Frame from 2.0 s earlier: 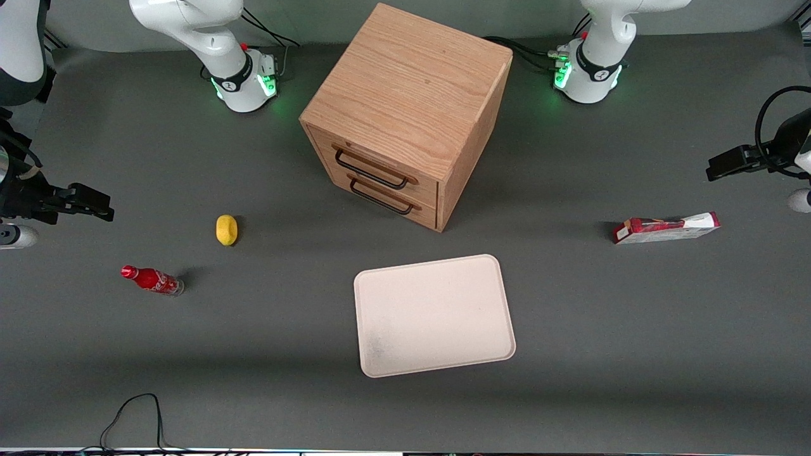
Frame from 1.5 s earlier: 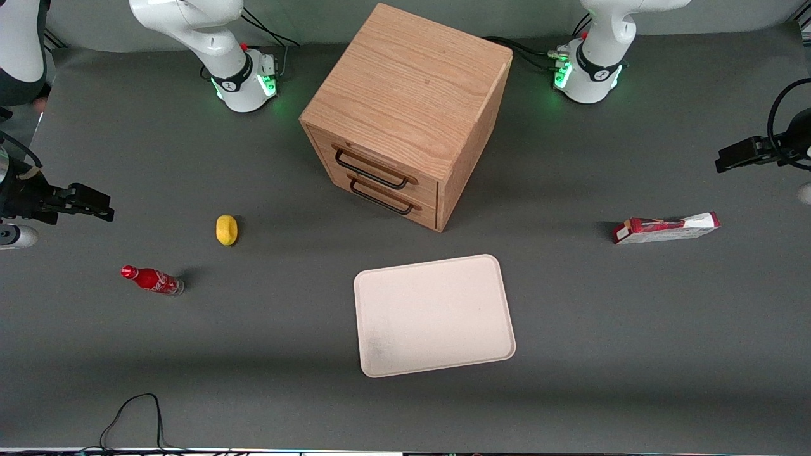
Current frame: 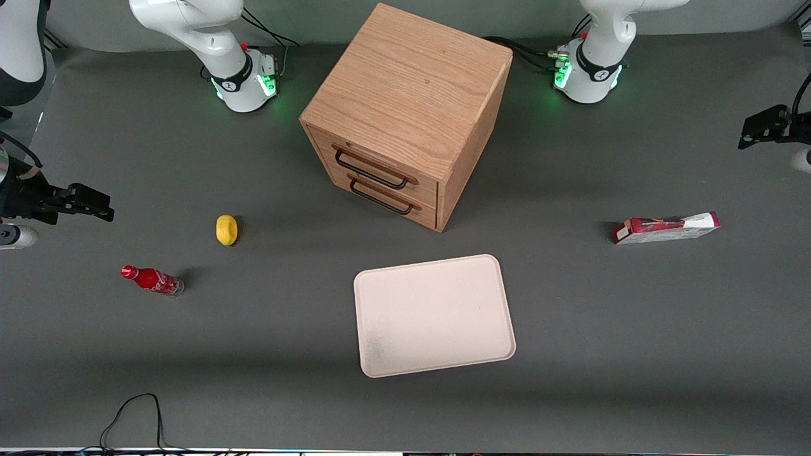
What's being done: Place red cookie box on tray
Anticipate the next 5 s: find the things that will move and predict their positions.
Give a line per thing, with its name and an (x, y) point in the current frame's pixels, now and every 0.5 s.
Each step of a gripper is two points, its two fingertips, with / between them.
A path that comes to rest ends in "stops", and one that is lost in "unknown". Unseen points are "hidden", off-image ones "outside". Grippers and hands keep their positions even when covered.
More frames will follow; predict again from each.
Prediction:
red cookie box: (667, 228) (667, 228) (667, 228) (667, 228) (667, 228) (667, 228) (667, 228) (667, 228) (666, 230) (669, 230) (690, 218)
gripper: (742, 144)/(800, 159) (743, 117)/(786, 151) (736, 128)/(764, 169) (721, 171)/(738, 211) (706, 194)/(719, 231) (686, 203)/(698, 237) (675, 208)/(686, 241) (670, 215)/(681, 246) (667, 229)/(670, 237) (667, 230)/(667, 232) (701, 214)/(701, 216)

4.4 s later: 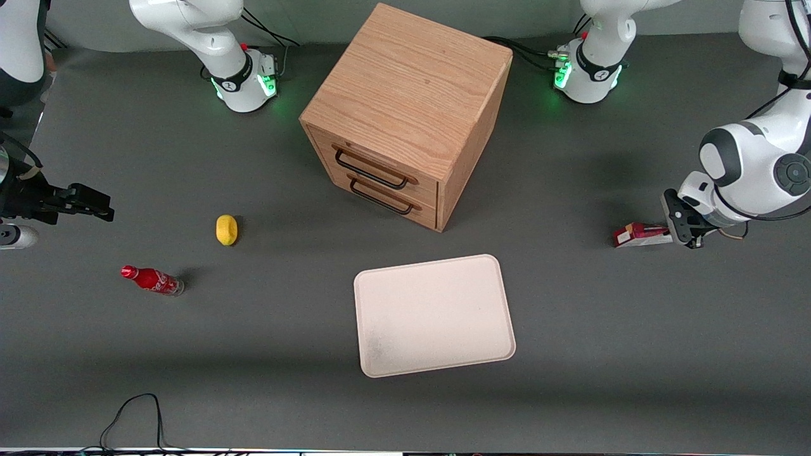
red cookie box: (665, 232) (685, 222) (716, 201) (747, 181) (683, 191) (609, 236) (554, 268) (508, 295) (499, 301) stops
gripper: (667, 231)/(668, 233) (690, 219)/(690, 220) (761, 180)/(762, 182) (770, 169)/(771, 171) (686, 187)/(689, 188) (606, 235)/(609, 235) (539, 273)/(541, 273) (503, 295)/(505, 294) (496, 301)/(498, 301) (493, 305)/(501, 303) (485, 307)/(519, 300)

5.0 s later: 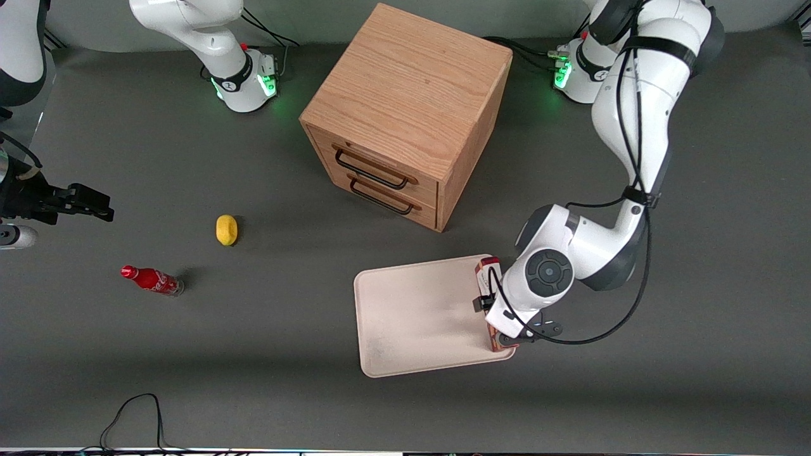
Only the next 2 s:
gripper: (487, 306)/(523, 298) (539, 279)/(583, 270) (630, 228)/(679, 221) (696, 181)/(748, 171) (729, 163)/(781, 157)

